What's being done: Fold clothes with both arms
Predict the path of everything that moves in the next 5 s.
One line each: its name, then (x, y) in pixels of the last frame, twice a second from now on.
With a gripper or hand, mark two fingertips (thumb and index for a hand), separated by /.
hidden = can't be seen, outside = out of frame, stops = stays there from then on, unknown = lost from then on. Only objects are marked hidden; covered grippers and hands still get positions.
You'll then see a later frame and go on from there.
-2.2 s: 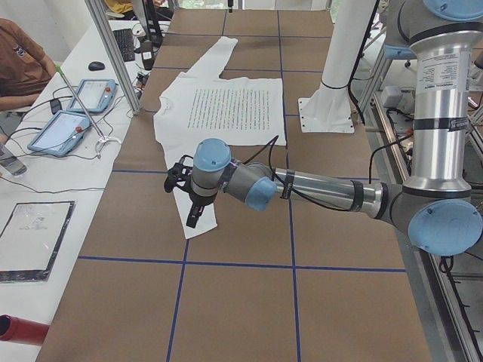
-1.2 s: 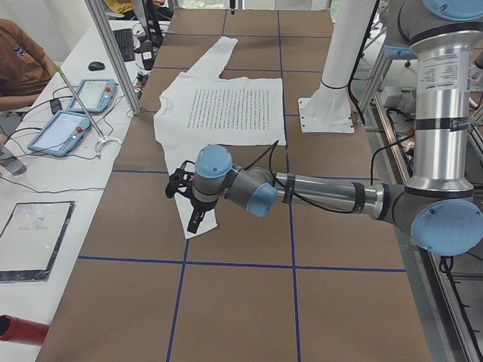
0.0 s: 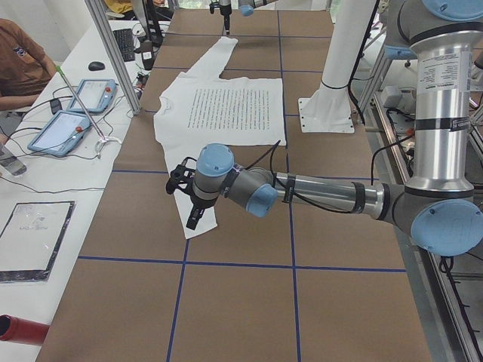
robot's left gripper: (193, 225)/(203, 202) (192, 225)/(203, 202) (192, 223)/(203, 200) (192, 221)/(203, 199) (192, 221)/(203, 198) (191, 219)/(203, 197) (191, 215)/(203, 193) (192, 212)/(204, 190) (193, 211)/(206, 189) stops
robot's right gripper: (229, 35)/(229, 29) (228, 38)/(228, 32) (224, 40)/(225, 34) (225, 39)/(226, 34) (225, 39)/(226, 34) (222, 39)/(224, 34) (221, 40)/(223, 35) (223, 40)/(225, 37) (224, 39)/(224, 38) (219, 35)/(219, 35) (210, 43)/(210, 43)

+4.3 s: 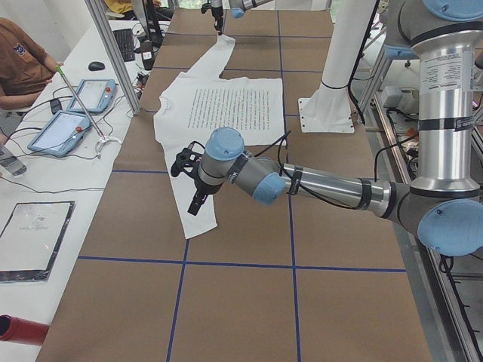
robot's left gripper: (193, 211)/(206, 189) (194, 209)/(206, 187) (192, 205)/(205, 183) (190, 203)/(204, 182) (187, 200)/(200, 179) (187, 199)/(199, 177) (188, 199)/(201, 178) (189, 206)/(200, 184) (181, 223)/(190, 201) (192, 225)/(198, 204) (192, 237)/(197, 217)
robot's right gripper: (221, 36)/(221, 36) (214, 38)/(214, 38) (203, 56)/(204, 56) (195, 80)/(195, 80) (198, 100)/(198, 100) (204, 114)/(204, 114) (206, 123)/(206, 123) (205, 126)/(208, 124) (206, 116)/(214, 113) (211, 91)/(219, 90) (218, 73)/(225, 74)

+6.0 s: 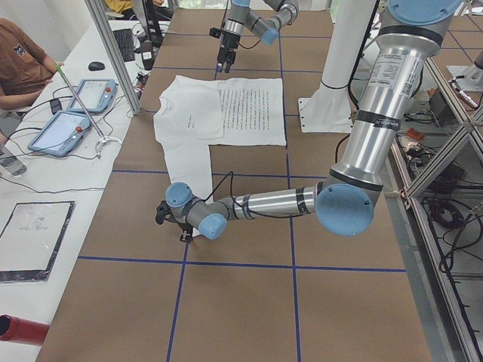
white long-sleeve shirt: (214, 129) (214, 129) (214, 129) (214, 129) (214, 128) (214, 128) (214, 126) (215, 121) (216, 117) (219, 112) (221, 109)
robot's left gripper: (190, 239)/(195, 225) (191, 234)/(192, 233) (188, 235)/(188, 233) (187, 240)/(190, 227) (190, 238)/(192, 229) (192, 234)/(192, 234) (189, 211)/(189, 211) (193, 142)/(193, 142) (210, 87)/(210, 87) (225, 60)/(225, 59) (232, 62)/(232, 61)
robot's right gripper: (219, 73)/(226, 74) (220, 74)/(227, 75) (220, 75)/(227, 75) (220, 74)/(227, 75) (220, 75)/(227, 75) (221, 75)/(227, 76) (221, 73)/(228, 74) (222, 56)/(228, 57) (226, 40)/(231, 40) (228, 37)/(233, 36) (228, 36)/(234, 35)

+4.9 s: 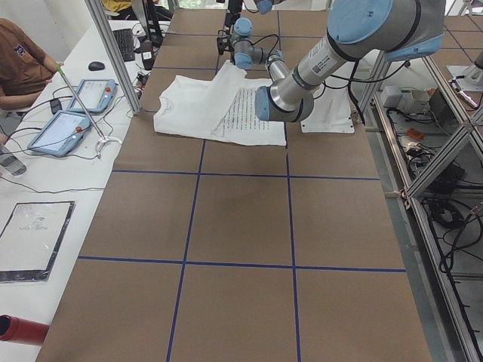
hand on the left: (45, 79)/(52, 81) (45, 79)/(52, 81) (45, 79)/(52, 81) (45, 79)/(52, 81) (45, 79)/(52, 81) (45, 80)/(52, 81) (44, 68)/(51, 72) outside outside outside outside
hand on the right: (57, 68)/(62, 67) (57, 68)/(62, 67) (57, 68)/(62, 67) (57, 68)/(62, 67) (57, 68)/(62, 67) (57, 68)/(62, 67) (47, 67)/(49, 71) outside outside outside outside
robot's left gripper: (232, 61)/(232, 61) (231, 62)/(230, 59) (229, 67)/(227, 56) (222, 80)/(222, 68) (221, 84)/(221, 71) (221, 87)/(221, 74) (223, 89)/(223, 76) stops
robot's right gripper: (228, 36)/(234, 35) (227, 36)/(233, 35) (233, 48)/(240, 46) (255, 69)/(262, 67) (274, 78)/(281, 74) (278, 80)/(284, 76) (278, 81)/(284, 78) stops

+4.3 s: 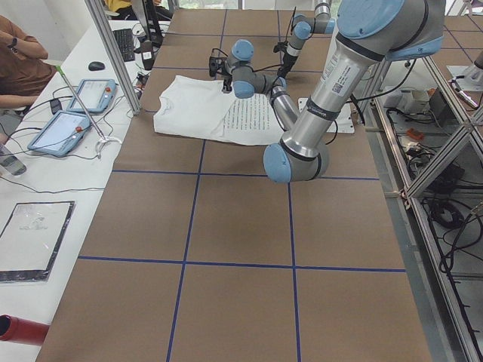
hand on the left: outside outside outside outside outside outside outside (72, 53)/(80, 57) (78, 54)/(85, 58) (88, 57)/(96, 62) (96, 59)/(104, 65)
hand on the right: outside outside outside outside outside (19, 39)/(14, 42) (51, 40)/(51, 43) (84, 42)/(89, 43) (101, 43)/(109, 43) (104, 43)/(111, 42) (106, 44)/(113, 41)
robot's left gripper: (223, 91)/(223, 78) (223, 91)/(223, 79) (224, 92)/(224, 79) (239, 108)/(237, 95) (268, 132)/(263, 121) (284, 143)/(277, 133) (287, 145)/(281, 136) (287, 148)/(282, 140) (286, 147)/(283, 142) (284, 140)/(284, 140) (291, 129)/(291, 129)

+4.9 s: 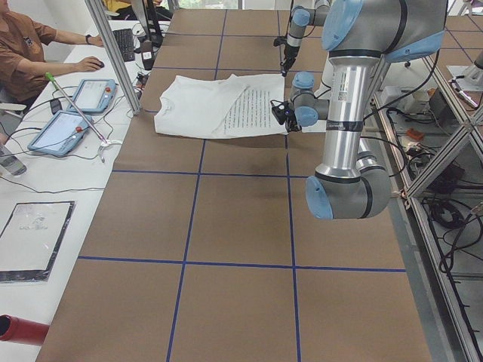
white long-sleeve shirt: (222, 107) (222, 108) (223, 108) (221, 109) (215, 109) (212, 109) (208, 109) (206, 109) (204, 110) stops
hand on the right: (106, 44)/(113, 41) (106, 44)/(113, 41) (106, 44)/(113, 41) (111, 40)/(120, 38) (118, 36)/(127, 34) (118, 36)/(127, 34) (118, 36)/(127, 34) (114, 40)/(122, 38) (109, 45)/(116, 44) (103, 49)/(109, 51) (102, 51)/(108, 52)
robot's left gripper: (288, 131)/(288, 131) (302, 122)/(302, 122) (289, 110)/(289, 110) (259, 109)/(259, 109) (223, 116)/(223, 116) (199, 126)/(199, 126) (188, 133)/(188, 133) (182, 133)/(182, 133) (179, 135)/(179, 135) (172, 136)/(172, 135) (169, 138)/(168, 134)
robot's right gripper: (284, 77)/(284, 77) (293, 75)/(293, 75) (280, 67)/(280, 67) (262, 64)/(262, 64) (237, 62)/(237, 62) (217, 62)/(217, 62) (201, 68)/(201, 68) (194, 68)/(194, 68) (192, 70)/(192, 70) (189, 70)/(191, 69) (187, 71)/(193, 67)

